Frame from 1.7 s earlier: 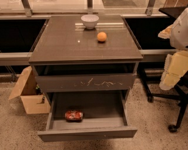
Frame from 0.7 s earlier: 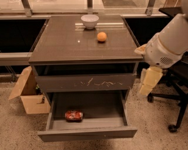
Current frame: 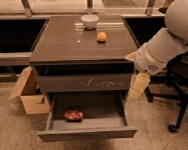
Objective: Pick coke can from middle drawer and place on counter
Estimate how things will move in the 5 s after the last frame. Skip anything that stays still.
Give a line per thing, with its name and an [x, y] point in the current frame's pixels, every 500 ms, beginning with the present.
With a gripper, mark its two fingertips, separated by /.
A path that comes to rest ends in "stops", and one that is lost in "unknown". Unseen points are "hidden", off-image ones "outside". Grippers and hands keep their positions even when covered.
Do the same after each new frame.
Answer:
robot gripper with yellow fingers: [131, 100]/[126, 58] [123, 106]/[120, 65] [115, 112]/[112, 73] [106, 116]/[104, 80] [101, 117]/[99, 84] [100, 118]/[98, 85] [97, 120]/[97, 88] [93, 122]/[93, 92] [89, 124]/[89, 95] [86, 124]/[86, 97] [84, 124]/[85, 98]

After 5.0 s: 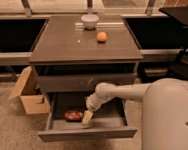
red coke can: [74, 115] [74, 115] [74, 115] [74, 115] [74, 115] [73, 114] [72, 113] [73, 110] [77, 108] [80, 105] [80, 101]
robot gripper with yellow fingers: [84, 124]/[85, 98] [81, 123]/[85, 97] [78, 122]/[83, 97] [75, 122]/[81, 98] [72, 122]/[78, 101] [70, 119]/[73, 105] [69, 117]/[71, 106] [70, 115]/[72, 104] [74, 113]/[75, 101] [76, 111]/[77, 98] [76, 108]/[77, 93]

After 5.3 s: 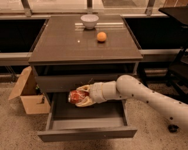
red coke can: [80, 97] [81, 91] [81, 90] [85, 75] [84, 62] [84, 52] [85, 48] [83, 44] [81, 40] [80, 37] [80, 38]
robot gripper with yellow fingers: [76, 105]/[77, 89] [77, 100]/[77, 83] [78, 98]/[77, 82] [82, 84]/[80, 67] [82, 71]/[79, 53] [82, 61]/[78, 44] [83, 57]/[80, 40] [81, 52]/[78, 35] [78, 48]/[77, 31] [76, 44]/[76, 28] [76, 44]/[76, 30]

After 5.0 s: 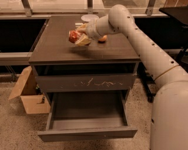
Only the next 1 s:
robot gripper with yellow fingers: [76, 44]/[76, 30] [77, 44]/[80, 26] [79, 49]/[84, 18]

